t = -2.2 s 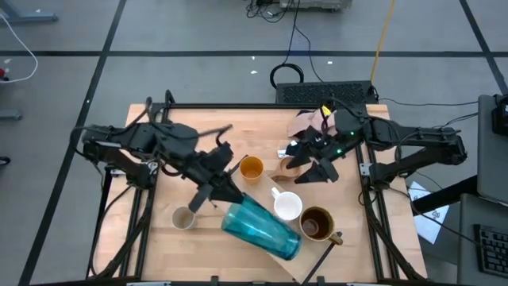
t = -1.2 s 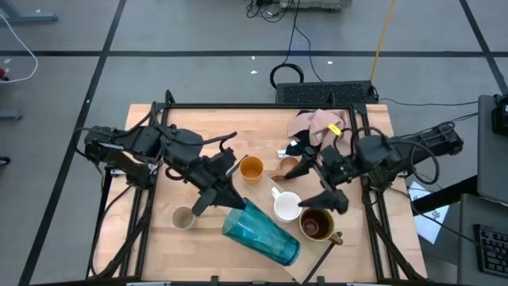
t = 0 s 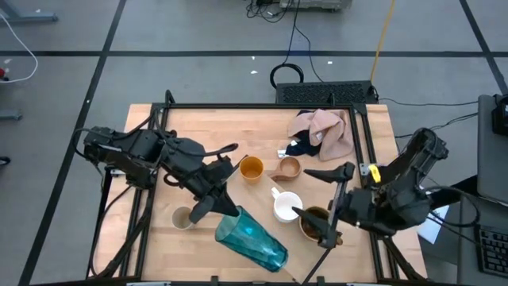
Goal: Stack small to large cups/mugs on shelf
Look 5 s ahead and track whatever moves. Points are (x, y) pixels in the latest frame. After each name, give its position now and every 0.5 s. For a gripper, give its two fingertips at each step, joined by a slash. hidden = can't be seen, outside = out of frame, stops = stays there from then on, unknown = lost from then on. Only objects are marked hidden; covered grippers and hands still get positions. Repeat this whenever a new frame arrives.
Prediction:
tall teal translucent cup: (251, 239) (259, 228) (247, 238) (238, 243) (234, 243) (235, 240) (237, 237) (239, 234) (239, 235) (239, 242) (238, 248)
robot's left gripper: (239, 214)/(239, 214) (242, 207)/(242, 208) (237, 213)/(237, 213) (229, 220)/(229, 221) (225, 217)/(225, 217) (226, 216)/(226, 216) (228, 212)/(228, 213) (228, 213)/(228, 213) (232, 210)/(231, 211) (230, 218)/(230, 218) (231, 224)/(231, 225)
robot's right gripper: (293, 207)/(304, 172) (306, 211)/(321, 179) (295, 226)/(314, 197) (272, 237)/(293, 210) (277, 246)/(295, 219) (279, 253)/(292, 225) (295, 265)/(306, 234) (291, 254)/(304, 227) (272, 266)/(274, 235) (253, 266)/(255, 240) (249, 270)/(248, 245)

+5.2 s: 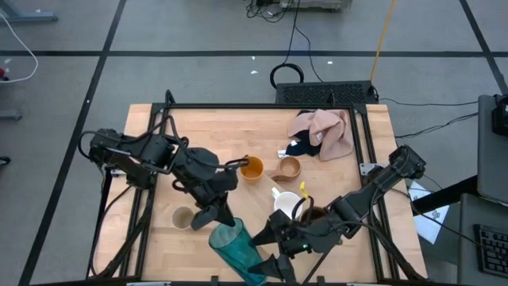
tall teal translucent cup: (237, 251) (237, 252) (234, 253) (233, 256) (236, 253) (237, 251) (247, 243) (248, 244) (248, 246) (253, 247) (262, 244)
robot's left gripper: (234, 224)/(234, 225) (233, 226)/(233, 227) (234, 225)/(234, 225) (235, 227)/(235, 227) (238, 223)/(238, 223) (241, 217)/(241, 217) (248, 210)/(248, 210) (247, 213)/(246, 213) (244, 212)/(244, 213) (232, 193)/(231, 194) (210, 158)/(210, 160)

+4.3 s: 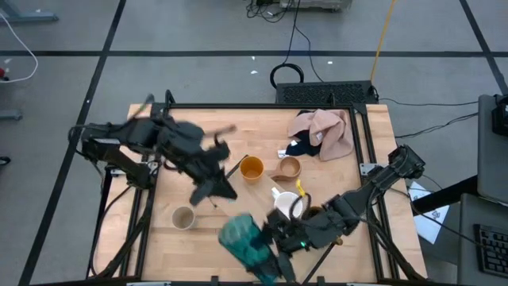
tall teal translucent cup: (249, 248) (259, 245) (268, 242) (277, 241) (287, 248) (296, 255) (302, 255) (293, 256) stops
robot's left gripper: (237, 197)/(237, 199) (220, 172)/(220, 174) (196, 145)/(195, 147) (191, 135)/(191, 136) (189, 133)/(189, 134) (190, 124)/(190, 125) (193, 119)/(193, 120) (194, 122)/(194, 124) (194, 123)/(194, 124) (196, 126)/(196, 128) (202, 131)/(202, 133)
robot's right gripper: (248, 270)/(246, 249) (249, 271)/(246, 247) (254, 268)/(252, 239) (266, 260)/(271, 230) (269, 260)/(279, 232) (282, 267)/(295, 240) (286, 267)/(299, 242) (273, 267)/(286, 244) (277, 269)/(290, 247) stops

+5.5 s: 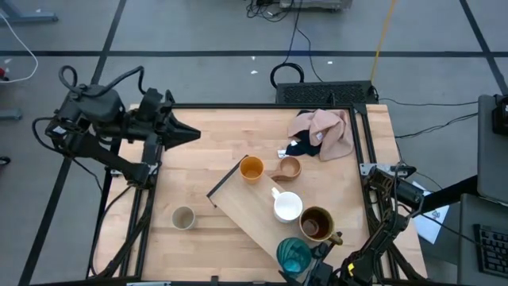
tall teal translucent cup: (294, 257) (292, 259) (291, 261) (293, 264) (297, 266) (301, 268) (302, 268) (305, 268) (304, 268) (303, 263) (304, 263)
robot's right gripper: (279, 269)/(289, 247) (279, 269)/(289, 246) (279, 270)/(289, 247) (278, 272)/(288, 248) (280, 277)/(290, 249) (280, 276)/(291, 249) (281, 275)/(293, 248) (291, 279)/(303, 251) (290, 277)/(302, 250) (288, 273)/(300, 246) (293, 275)/(303, 248)

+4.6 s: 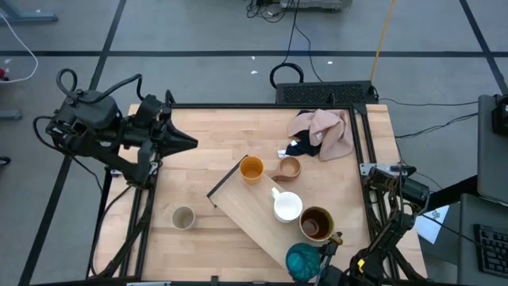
robot's left gripper: (200, 143)/(199, 145) (200, 143)/(199, 145) (200, 142)/(200, 144) (200, 142)/(200, 144) (209, 148)/(209, 149) (219, 159)/(219, 160) (218, 163)/(218, 165) (212, 175)/(212, 177) (192, 186)/(192, 188) (184, 187)/(185, 190) (187, 182)/(188, 185)
robot's right gripper: (289, 272)/(300, 246) (294, 276)/(304, 249) (300, 282)/(309, 254) outside/(317, 260) outside/(319, 273) outside/(319, 274) outside/(340, 284) outside/(345, 266) (368, 255)/(350, 230) (367, 203)/(362, 194) (356, 154)/(357, 153)

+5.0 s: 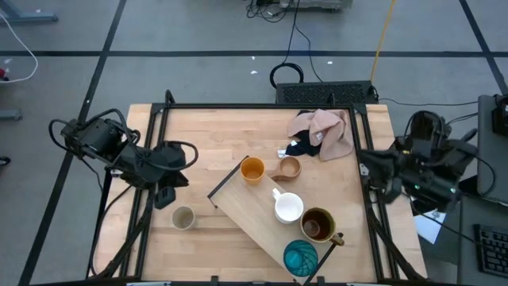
robot's left gripper: (187, 182)/(188, 185) (188, 187)/(189, 188) (206, 175)/(208, 176) (226, 153)/(227, 154) (231, 150)/(231, 151) (233, 141)/(233, 143) (236, 135)/(237, 137) stops
robot's right gripper: (356, 154)/(357, 153) (341, 151)/(342, 150) (336, 136)/(345, 128) (335, 113)/(347, 111) (332, 121)/(344, 115) (349, 92)/(361, 87) (347, 78)/(353, 75) (354, 78)/(360, 76) (315, 116)/(317, 112) (306, 129)/(309, 126) (296, 150)/(299, 148)

